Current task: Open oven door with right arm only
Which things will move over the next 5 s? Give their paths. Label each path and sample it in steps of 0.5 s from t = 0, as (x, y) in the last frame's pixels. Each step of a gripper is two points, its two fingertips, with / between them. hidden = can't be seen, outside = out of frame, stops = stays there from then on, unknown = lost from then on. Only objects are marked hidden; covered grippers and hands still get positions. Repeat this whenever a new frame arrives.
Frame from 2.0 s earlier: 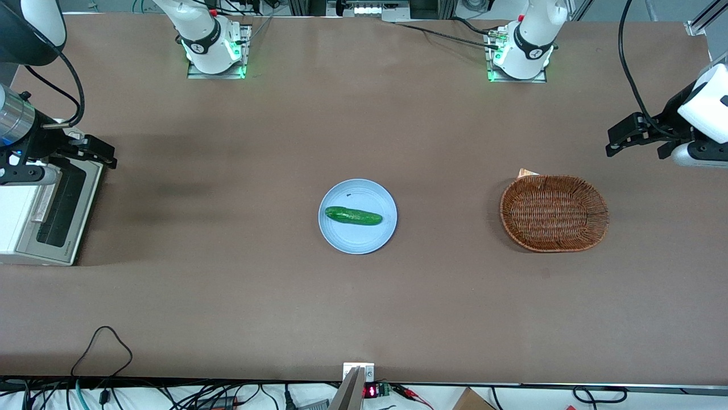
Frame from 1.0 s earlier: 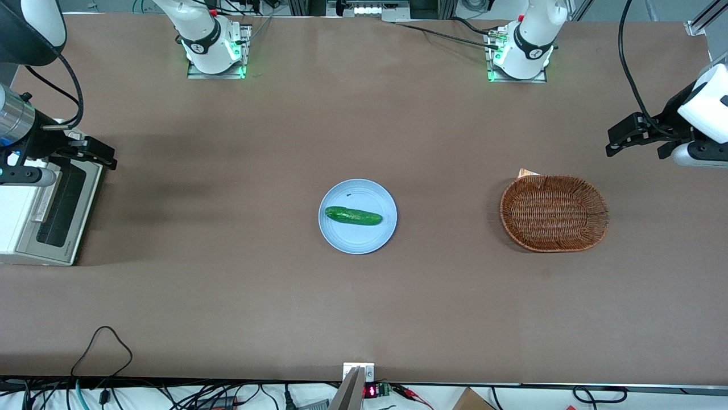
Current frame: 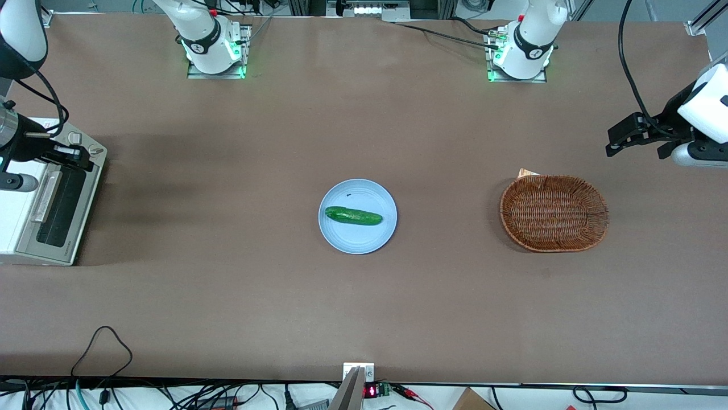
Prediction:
left gripper: (91, 171)/(90, 155) (80, 172)/(79, 156) (69, 182)/(70, 168) (62, 190)/(64, 177) (59, 195)/(62, 182) (57, 200)/(59, 188) (55, 202)/(57, 191) (54, 203)/(56, 192) (57, 203)/(59, 192) (64, 203)/(66, 193) (75, 204)/(77, 194)

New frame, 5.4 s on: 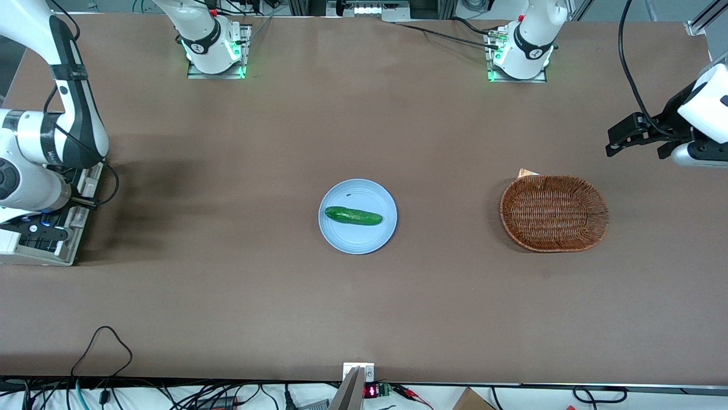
oven door with glass window: (73, 207) (80, 208) (87, 209) (94, 210) (100, 211) (105, 213) (109, 214) stops
left gripper: (83, 205)/(85, 195) (98, 207)/(100, 197) (111, 210)/(114, 200) (122, 214)/(124, 204) (130, 216)/(133, 206) (137, 219)/(139, 209) (141, 222)/(143, 212) (144, 223)/(146, 212) (147, 225)/(150, 212) (154, 223)/(156, 210) (143, 208)/(144, 194)

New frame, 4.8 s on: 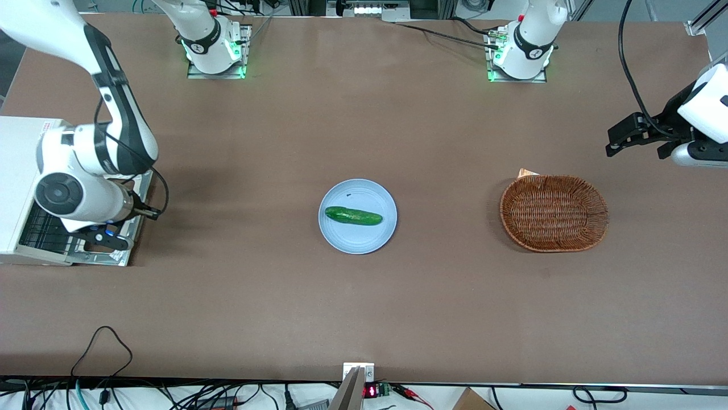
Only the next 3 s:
left gripper: (148, 218)/(150, 204) (133, 191)/(134, 177) (128, 174)/(128, 159) (124, 158)/(124, 142) (120, 142)/(119, 124) (120, 140)/(118, 121) (122, 138)/(119, 117)

